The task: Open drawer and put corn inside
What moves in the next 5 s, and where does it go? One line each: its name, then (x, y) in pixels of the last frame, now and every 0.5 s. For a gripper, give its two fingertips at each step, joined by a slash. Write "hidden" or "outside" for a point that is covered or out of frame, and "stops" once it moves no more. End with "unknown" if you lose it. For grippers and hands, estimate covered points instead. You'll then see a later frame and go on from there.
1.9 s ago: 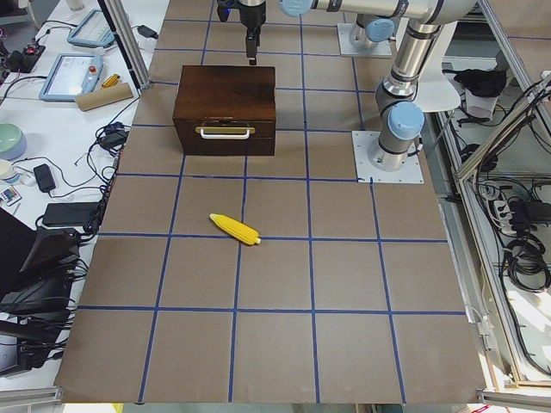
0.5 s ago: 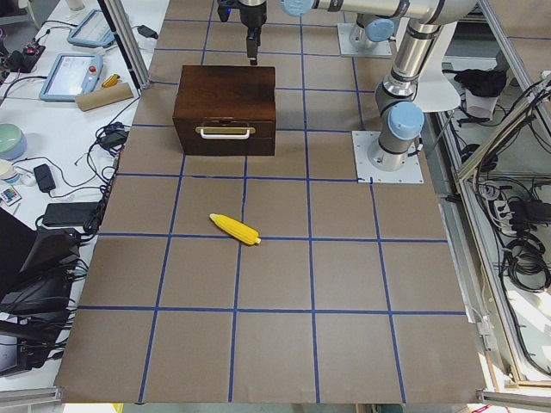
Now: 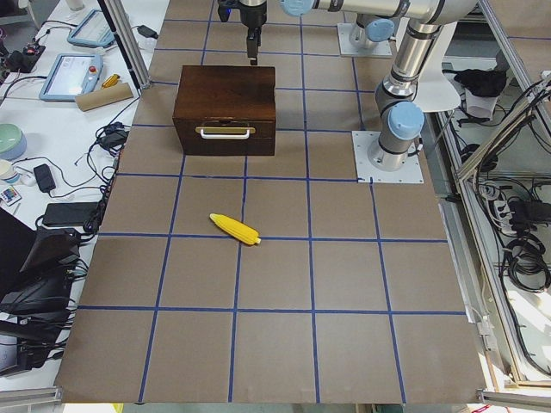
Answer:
robot's left gripper: (254, 66)/(257, 48) (253, 69)/(255, 50) (248, 95)/(247, 75) (242, 127)/(241, 106) (232, 151)/(234, 129) (230, 157)/(230, 133) (232, 155)/(231, 131) (234, 156)/(233, 133) (235, 159)/(233, 135) stops

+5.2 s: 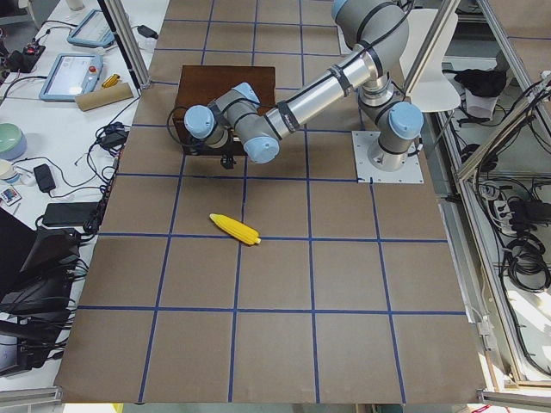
wooden drawer with white handle: (226, 120) (226, 124) (225, 129) (225, 134) (225, 140) (225, 143) stops
robot's left gripper: (234, 163)/(232, 140) (234, 167)/(233, 143) (235, 170)/(233, 147) (236, 179)/(235, 155) (237, 185)/(237, 160) (239, 190)/(237, 165) (238, 193)/(237, 168) (238, 194)/(237, 169) (233, 197)/(233, 172) (229, 217)/(234, 192) (230, 236)/(236, 212)

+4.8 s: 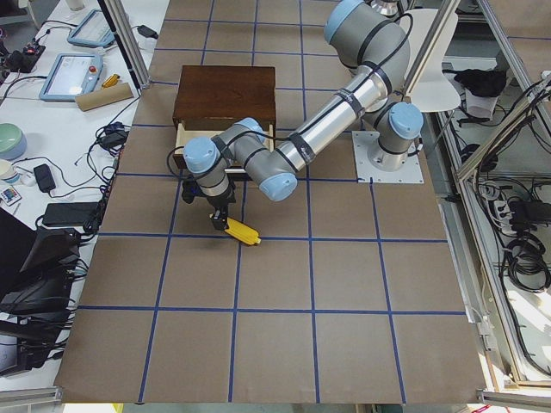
yellow corn cob: (236, 229) (236, 229) (236, 229) (236, 229) (234, 229) (232, 230) (229, 229) (227, 224) (221, 207) (209, 164) (213, 149)
robot's left gripper: (227, 230)/(233, 206) (234, 239)/(239, 216) (238, 243)/(243, 220) (240, 248)/(244, 225) (239, 247)/(243, 226) (240, 241)/(242, 234) (241, 238)/(241, 236) (240, 237)/(240, 236) (233, 220)/(233, 219) (223, 175)/(223, 174) (224, 144)/(224, 142)

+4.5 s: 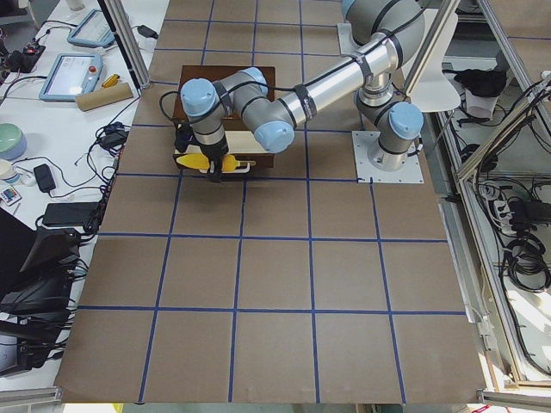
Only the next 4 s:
yellow corn cob: (208, 162) (214, 149) (219, 135) (223, 136) (225, 144) (227, 146) stops
robot's left gripper: (222, 173)/(223, 172) (225, 143)/(225, 142) (234, 139)/(234, 138) (234, 144)/(234, 132) (232, 146)/(233, 125) (239, 129)/(239, 108) (249, 85)/(249, 65) (256, 66)/(257, 49) (256, 63)/(257, 46)

